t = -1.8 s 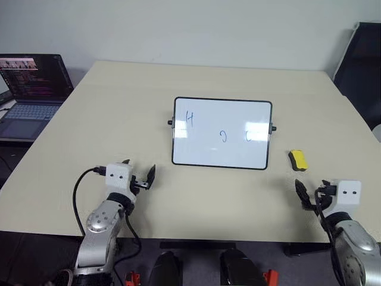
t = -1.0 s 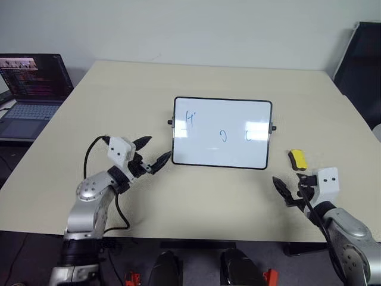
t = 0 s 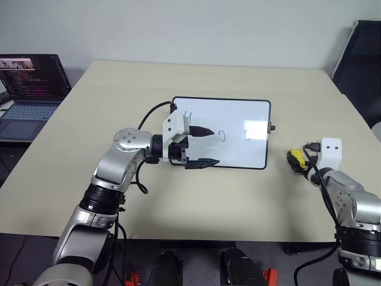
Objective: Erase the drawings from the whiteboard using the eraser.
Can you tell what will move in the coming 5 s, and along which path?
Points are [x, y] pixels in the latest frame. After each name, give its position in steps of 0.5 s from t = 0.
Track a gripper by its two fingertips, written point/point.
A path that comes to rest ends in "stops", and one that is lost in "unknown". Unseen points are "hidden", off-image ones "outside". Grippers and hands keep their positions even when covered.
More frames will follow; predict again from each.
yellow and black eraser: [298, 160] [300, 160] [293, 161] [264, 142] [250, 134] [250, 139] [249, 138] [245, 151] [230, 143] [225, 138] [223, 140]
left gripper: [214, 133]/[220, 161] [211, 135]/[218, 162] [199, 143]/[208, 168] [193, 146]/[204, 170] [195, 143]/[207, 168] [195, 144]/[207, 168] [179, 139]/[195, 159] [166, 140]/[184, 158] [163, 145]/[181, 163] stops
right gripper: [288, 153]/[308, 151] [291, 153]/[307, 151] [283, 155]/[298, 153] [254, 139]/[269, 137] [242, 135]/[255, 130] [243, 141]/[255, 134] [239, 139]/[253, 133] [232, 150]/[248, 145] [220, 143]/[234, 137] [217, 140]/[229, 132] [217, 143]/[227, 135]

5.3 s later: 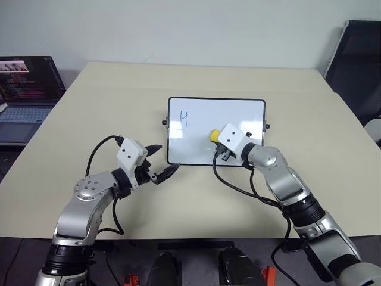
yellow and black eraser: [219, 138] [223, 137] [230, 140] [223, 143] [197, 123] [191, 113] [190, 115] [192, 124] [193, 132] [199, 122] [232, 129]
left gripper: [163, 146]/[180, 164] [162, 143]/[181, 160] [149, 138]/[170, 153] [136, 131]/[159, 144] [139, 125]/[161, 140] [144, 126]/[165, 142] [143, 128]/[164, 144] [144, 128]/[164, 144] [145, 129]/[165, 145] [153, 130]/[171, 147] [179, 135]/[193, 156]
right gripper: [213, 141]/[223, 133] [214, 138]/[227, 131] [218, 139]/[233, 134] [209, 142]/[225, 136] [187, 125]/[200, 117] [185, 117]/[195, 107] [185, 120]/[193, 109] [187, 129]/[192, 117] [188, 138]/[192, 125] [192, 126]/[200, 116] [222, 130]/[237, 123]

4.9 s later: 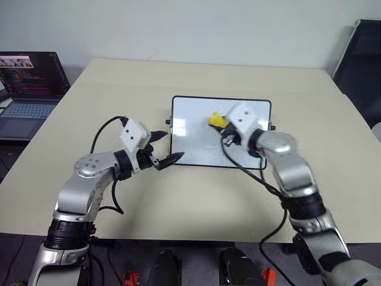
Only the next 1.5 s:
yellow and black eraser: [219, 123] [282, 154] [302, 153] [298, 160]
left gripper: [168, 133]/[185, 153] [221, 141]/[229, 168] [252, 147]/[256, 175] [249, 146]/[254, 173]
right gripper: [210, 125]/[224, 117] [271, 150]/[288, 147] [293, 149]/[308, 145] [289, 154]/[310, 151]

